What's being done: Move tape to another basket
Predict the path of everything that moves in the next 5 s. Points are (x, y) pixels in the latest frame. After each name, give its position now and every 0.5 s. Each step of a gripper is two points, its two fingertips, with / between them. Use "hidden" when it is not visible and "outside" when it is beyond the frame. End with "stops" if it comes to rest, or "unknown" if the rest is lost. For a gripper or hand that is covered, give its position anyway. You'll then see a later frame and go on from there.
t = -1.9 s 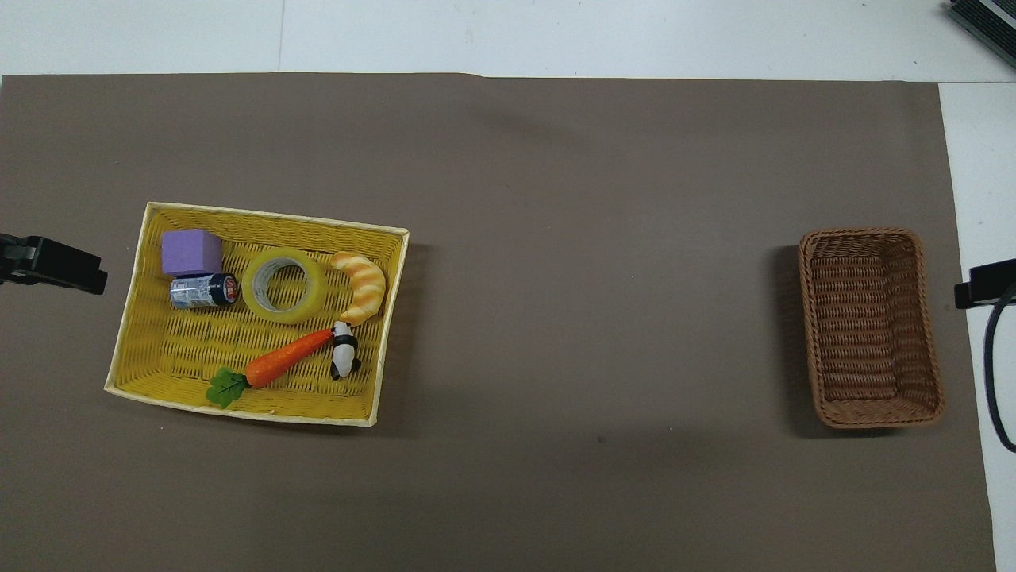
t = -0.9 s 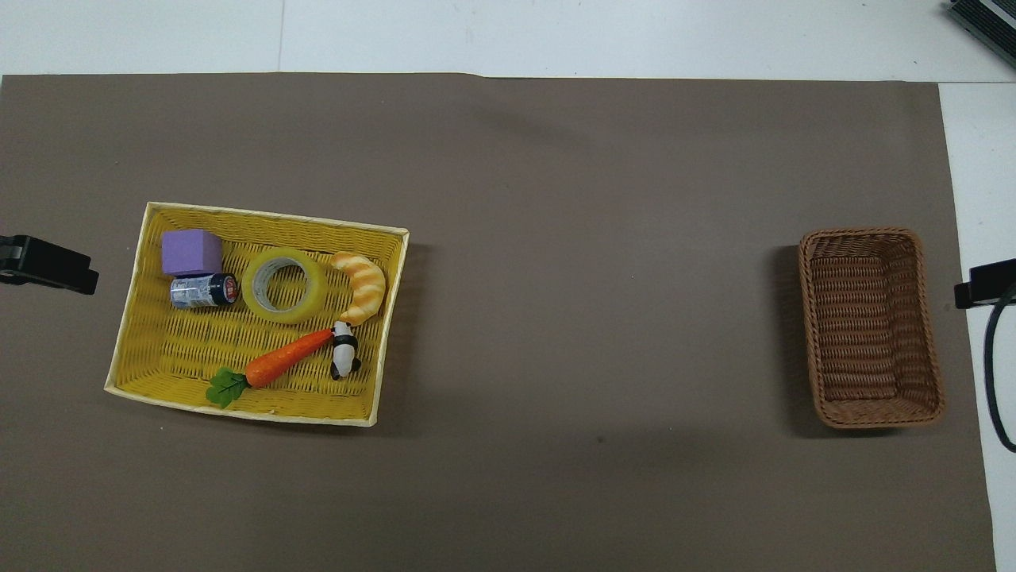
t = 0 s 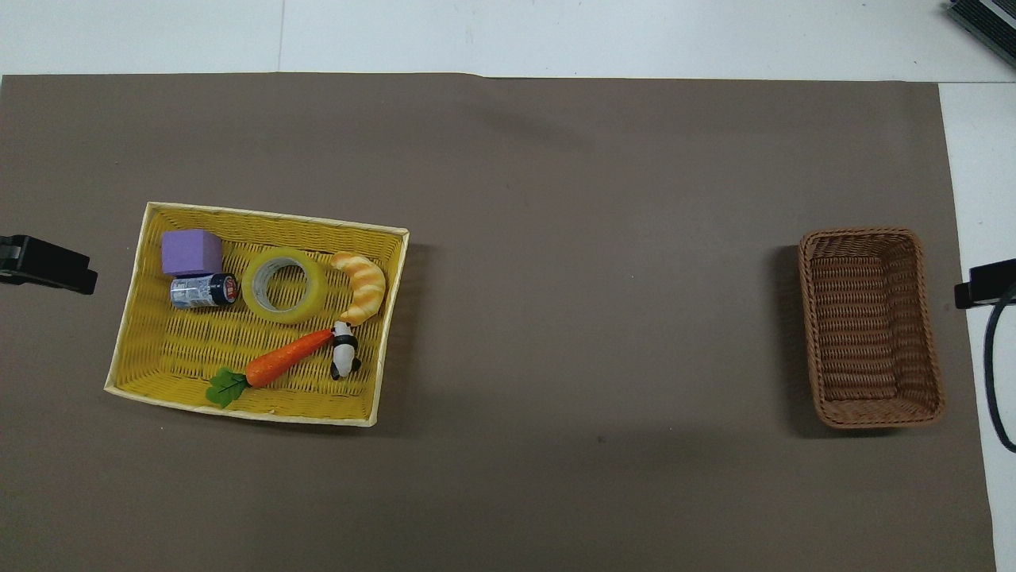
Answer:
robot's left gripper: (84, 281)/outside (83, 281)/outside (83, 281)/outside (82, 281)/outside (95, 280)/(2, 273) (146, 268)/(66, 261) (199, 269)/(129, 264) (253, 274)/(197, 271) (274, 286)/(234, 286) (269, 284)/(259, 284) (261, 278)/(254, 278)
robot's right gripper: outside/(963, 297) outside/(963, 297) outside/(963, 297) outside/(963, 297) outside/(963, 297) outside/(964, 297) outside/(944, 297) (961, 300)/(875, 298) (856, 300)/(777, 303) (849, 304)/(771, 307) (847, 304)/(770, 307)

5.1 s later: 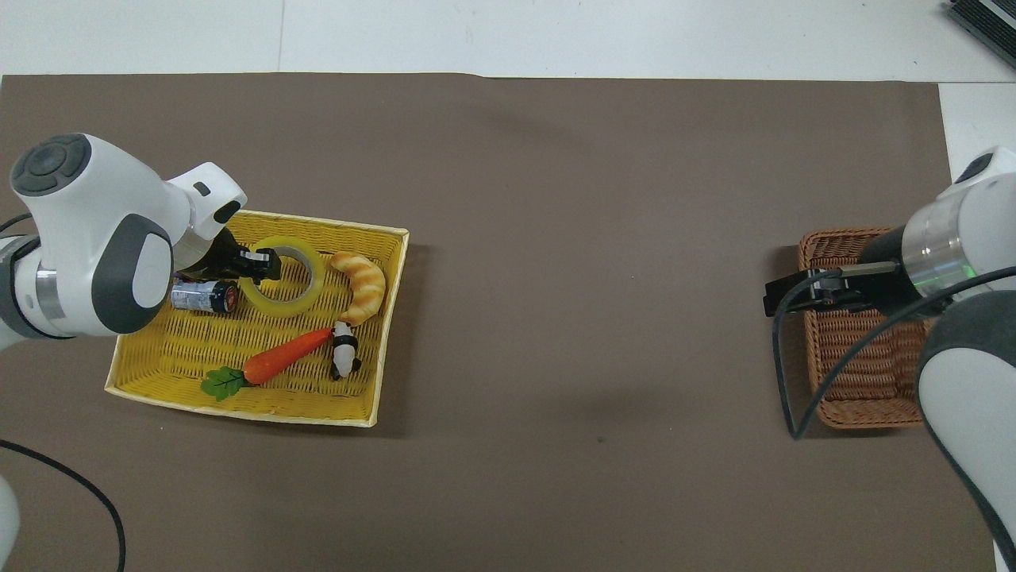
yellow tape roll: (283, 278) (271, 258) (281, 242) (378, 263) (430, 276) (461, 278) (471, 282) (473, 288) (478, 289) (566, 270) (722, 287)
robot's left gripper: (260, 277)/(254, 278) (249, 261)/(243, 262) (263, 250)/(258, 252) (359, 268)/(354, 269) (413, 281)/(408, 282) (446, 285)/(441, 287) (456, 289)/(450, 291) (457, 272)/(421, 287) (386, 227)/(341, 257) (288, 226)/(243, 258) (174, 239)/(108, 253)
robot's right gripper: (845, 303)/(768, 306) (766, 312)/(692, 304) (615, 305)/(551, 280) (523, 306)/(469, 264) (514, 316)/(462, 274) (517, 323)/(465, 282) (508, 323)/(479, 304) (505, 321)/(487, 308) (507, 322)/(490, 311) (593, 292)/(577, 284) (748, 296)/(732, 293)

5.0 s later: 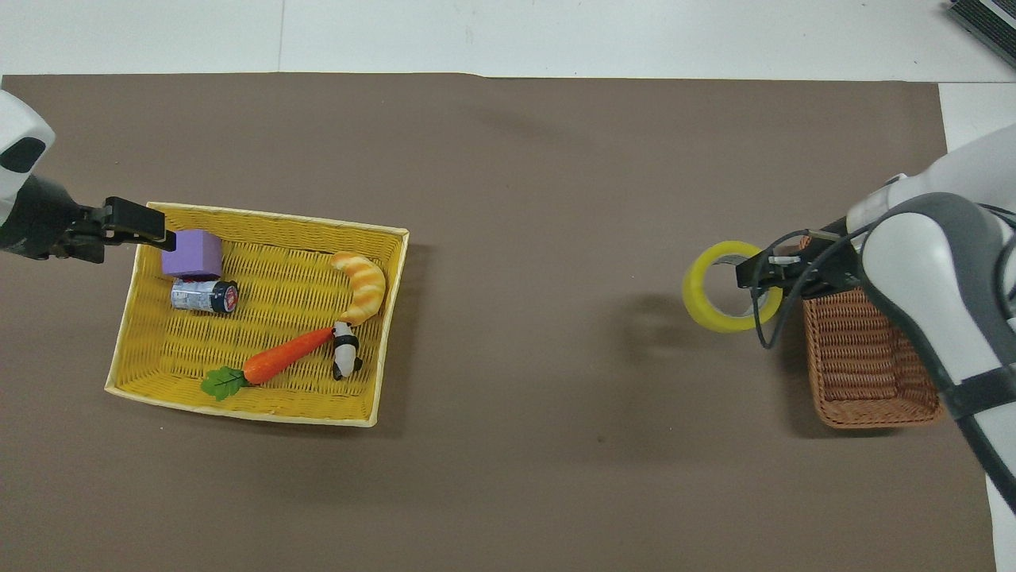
yellow tape roll: (732, 288) (859, 312) (876, 324) (866, 322) stops
robot's left gripper: (168, 240)/(100, 253) (110, 257)/(26, 252) (140, 262)/(56, 253) (115, 267)/(26, 257) (99, 259)/(9, 250) stops
robot's right gripper: (757, 297)/(742, 294) (895, 317)/(880, 317) (897, 322)/(883, 323) (887, 324)/(873, 325) (911, 319)/(864, 323) (918, 274)/(862, 280) (932, 270)/(862, 263) outside/(947, 272) outside/(980, 318) outside/(1012, 317) outside/(970, 319)

